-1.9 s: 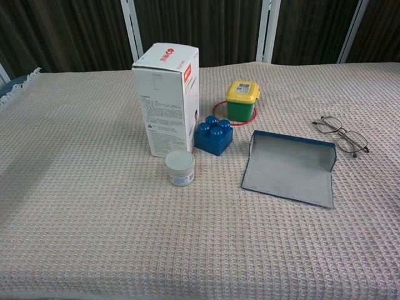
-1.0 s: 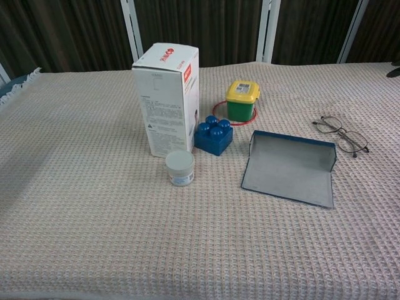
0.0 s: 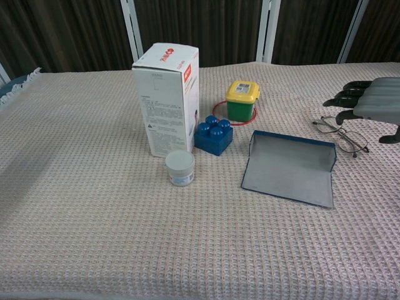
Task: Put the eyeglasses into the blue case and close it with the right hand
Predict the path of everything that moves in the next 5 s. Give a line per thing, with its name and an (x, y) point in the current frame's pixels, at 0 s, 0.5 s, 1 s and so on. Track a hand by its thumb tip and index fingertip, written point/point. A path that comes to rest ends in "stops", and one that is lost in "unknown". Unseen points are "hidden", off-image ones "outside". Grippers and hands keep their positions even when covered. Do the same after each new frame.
wire-rimmed eyeglasses: (341, 134) (341, 134) (358, 135) (367, 136) (361, 134) (350, 126) (322, 121) (292, 135) (273, 155) (278, 163) (281, 167)
right robot hand: (380, 140)/(339, 123) (374, 146)/(339, 132) (388, 147)/(358, 133) (396, 148)/(368, 134) (390, 146)/(364, 133) (379, 139)/(353, 125) (353, 135)/(325, 121) (325, 142)/(293, 132) (308, 154)/(271, 150) (313, 163)/(276, 159) (314, 167)/(279, 163)

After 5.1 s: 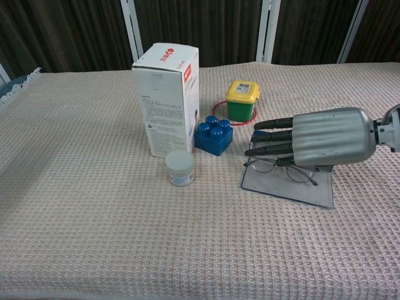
wire-rimmed eyeglasses: (281, 167) (280, 168) (280, 168) (280, 168) (280, 168) (281, 168) (283, 164) (283, 156) (283, 152) stops
right robot hand: (314, 167)/(279, 164) (313, 169)/(276, 166) (317, 164)/(278, 160) (311, 156)/(295, 160) (306, 156)/(292, 163) (300, 158)/(284, 164) (301, 157)/(285, 163) (299, 150)/(283, 155) (302, 142)/(286, 145) (309, 148)/(286, 143) (321, 192)/(284, 158)

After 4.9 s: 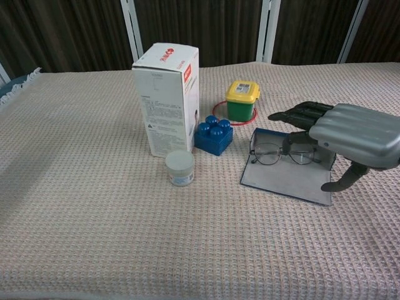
wire-rimmed eyeglasses: (285, 153) (285, 153) (285, 153) (283, 150) (284, 146) (283, 144) (283, 144) (281, 143) (275, 140) (274, 139) (279, 144)
blue eyeglass case: (289, 166) (289, 166) (289, 166) (292, 160) (296, 154) (294, 149) (295, 150) (293, 149) (286, 143) (282, 139) (289, 144)
right robot hand: (322, 188)/(285, 154) (317, 208)/(281, 174) (315, 210)/(281, 176) (326, 196)/(295, 163) (345, 173)/(316, 142) (346, 158)/(318, 128) (339, 169)/(312, 141) (331, 172)/(309, 150) (319, 160)/(308, 150) (311, 151)/(307, 147) (313, 147)/(310, 142)

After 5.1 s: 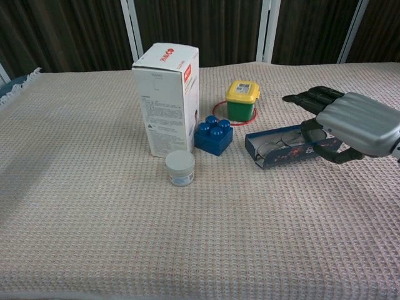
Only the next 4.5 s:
wire-rimmed eyeglasses: (281, 146) (285, 156) (280, 159) (279, 161) hidden hidden hidden hidden hidden hidden
blue eyeglass case: (291, 146) (298, 155) (294, 159) (290, 155) (282, 146) (280, 146) stops
right robot hand: (314, 147)/(311, 141) (319, 153)/(315, 148) (316, 154)/(311, 150) (310, 145)/(306, 140) (295, 126)/(292, 123) (285, 126)/(278, 125) (285, 126)/(266, 111) (302, 145)/(268, 114) (296, 151)/(268, 130) (298, 152)/(260, 120)

